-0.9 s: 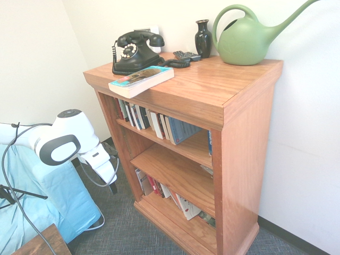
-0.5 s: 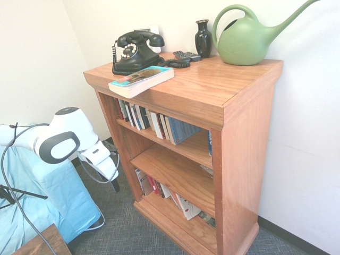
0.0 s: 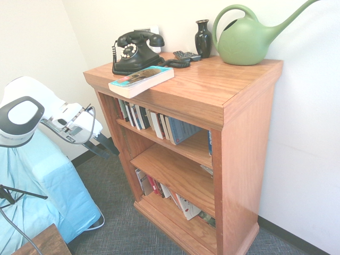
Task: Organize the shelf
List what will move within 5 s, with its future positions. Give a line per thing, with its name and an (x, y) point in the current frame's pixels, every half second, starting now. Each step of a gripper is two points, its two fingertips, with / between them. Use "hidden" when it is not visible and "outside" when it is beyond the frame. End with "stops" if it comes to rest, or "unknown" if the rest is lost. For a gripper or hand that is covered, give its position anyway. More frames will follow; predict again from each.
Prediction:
turquoise paperback book: (141, 80) (141, 80) (141, 80) (141, 80) (141, 80) (141, 80) (141, 80) (140, 79) (130, 74) (117, 98) (112, 123)
gripper: (116, 151)/(106, 154) (97, 107)/(96, 125) (108, 90)/(110, 111) (120, 81)/(121, 102) (131, 78)/(132, 98) (134, 75)/(135, 95) (134, 77)/(134, 89) (132, 80)/(132, 84) (120, 73)/(121, 77) (105, 90)/(105, 93) (94, 129)/(94, 130)

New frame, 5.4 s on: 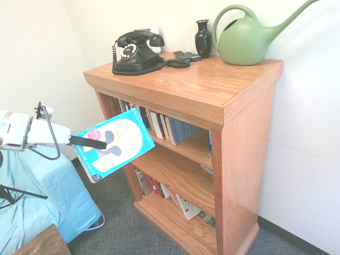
turquoise paperback book: (114, 145) (138, 156) (148, 151) (159, 148) (168, 145) (175, 145) (177, 141) (178, 137) (181, 133) stops
gripper: (105, 146)/(104, 146) (129, 157)/(127, 157) (139, 153)/(137, 153) (153, 150)/(151, 150) (161, 146)/(158, 146) (166, 146)/(164, 145) (168, 145)/(166, 144) (169, 136)/(167, 135) (172, 133)/(170, 133) (174, 131)/(172, 131) (175, 129)/(171, 128)

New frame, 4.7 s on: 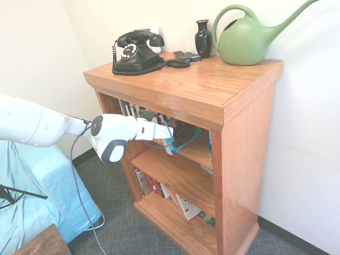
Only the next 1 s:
gripper: (174, 131)/(172, 131) (172, 127)/(166, 126) (162, 129)/(151, 127)

